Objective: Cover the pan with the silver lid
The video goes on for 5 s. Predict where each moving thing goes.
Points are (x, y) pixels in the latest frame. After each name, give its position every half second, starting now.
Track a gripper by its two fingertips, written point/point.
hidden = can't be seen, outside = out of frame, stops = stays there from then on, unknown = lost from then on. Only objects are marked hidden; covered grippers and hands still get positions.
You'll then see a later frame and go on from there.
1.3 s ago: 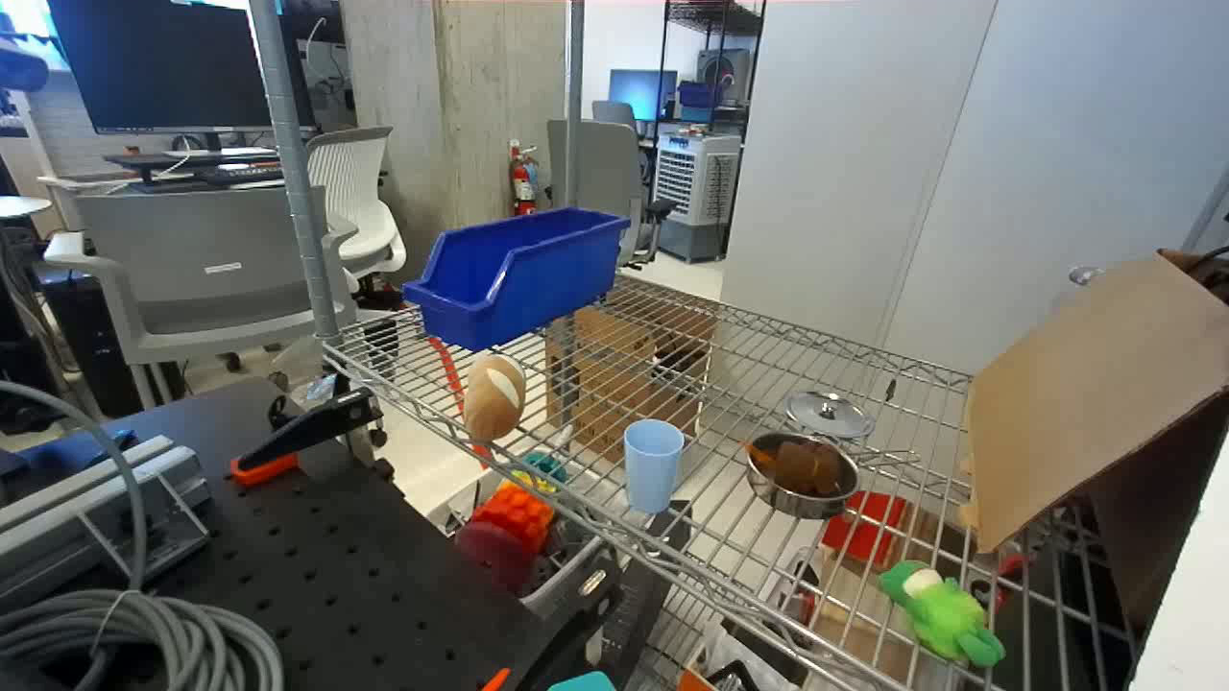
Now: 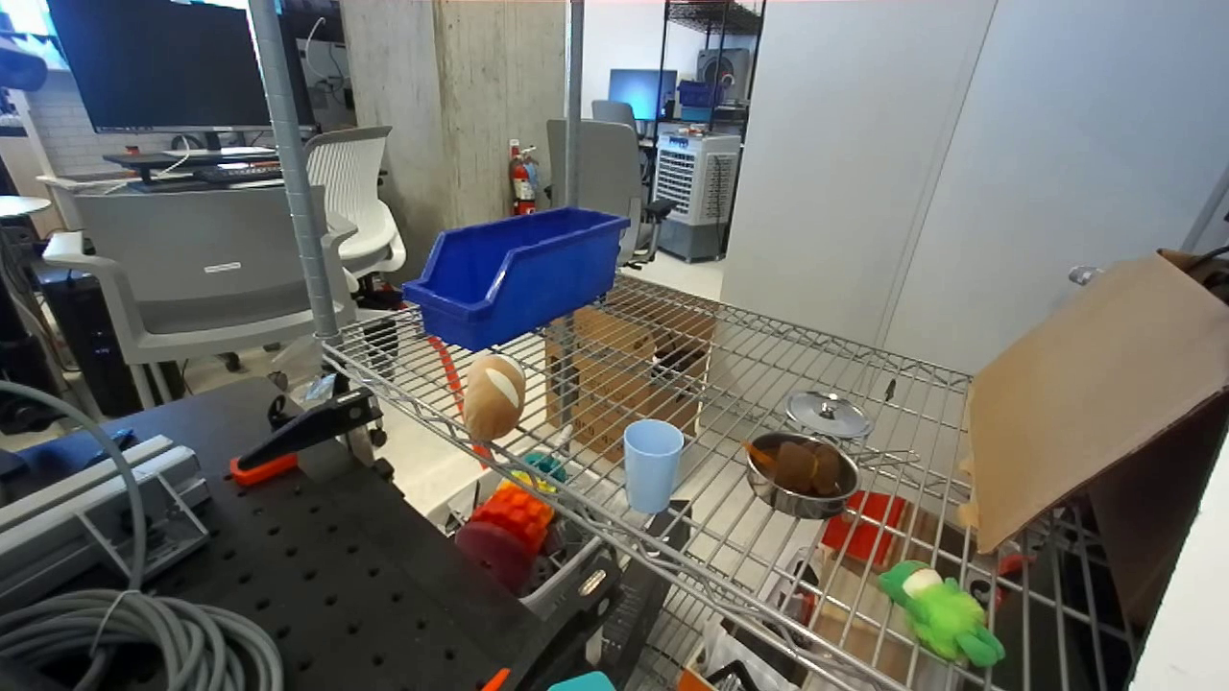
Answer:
round silver lid: (828, 415) (828, 415) (828, 415) (828, 415) (828, 415) (828, 415) (836, 416) (850, 395) (861, 365) (856, 375) (838, 413)
gripper: outside (936, 155)/(803, 150) (905, 297)/(813, 272) (890, 373)/(813, 345) (880, 397)/(810, 367) (864, 419)/(801, 389) (847, 421)/(820, 408) (854, 415)/(840, 408) (871, 353)/(855, 348) (865, 384)/(847, 377) (846, 430)/(829, 423)

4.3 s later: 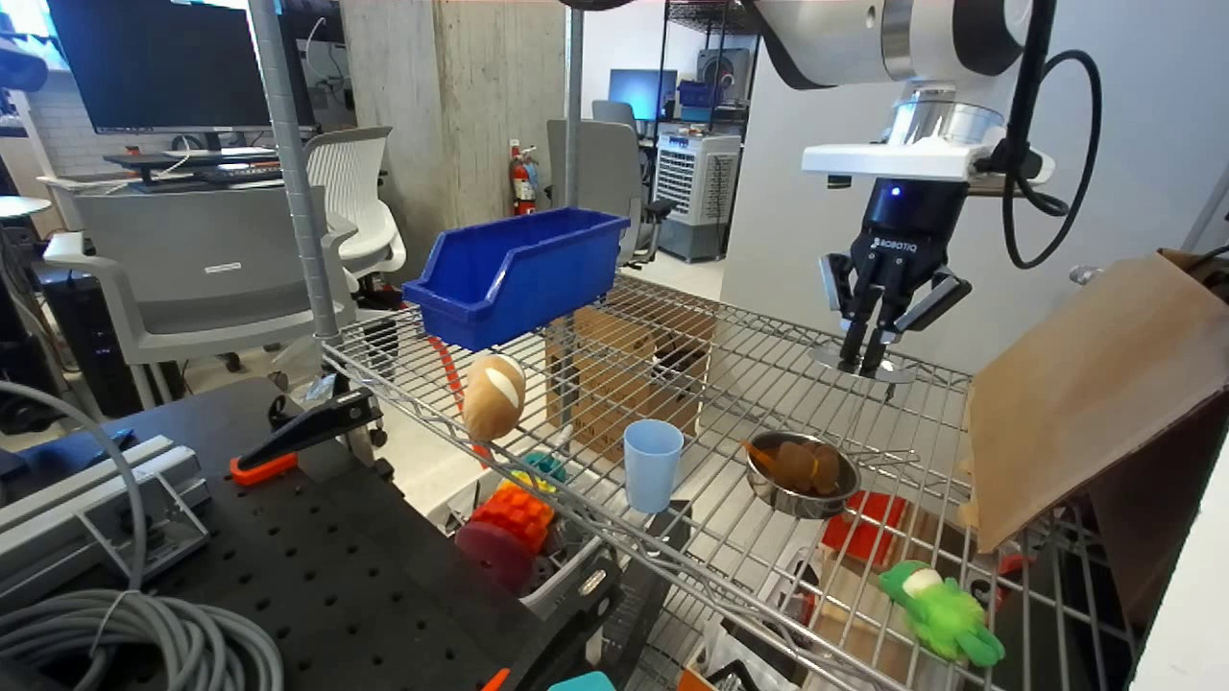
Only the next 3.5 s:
round silver lid: (862, 363) (844, 401) (826, 435) (815, 440) (804, 446) (797, 447) stops
gripper: (869, 367)/(852, 361) (850, 418)/(832, 411) (834, 429)/(817, 421) (820, 410)/(802, 402) (796, 454)/(778, 444) (805, 449)/(787, 439) (803, 450)/(786, 440) (818, 465)/(792, 450)

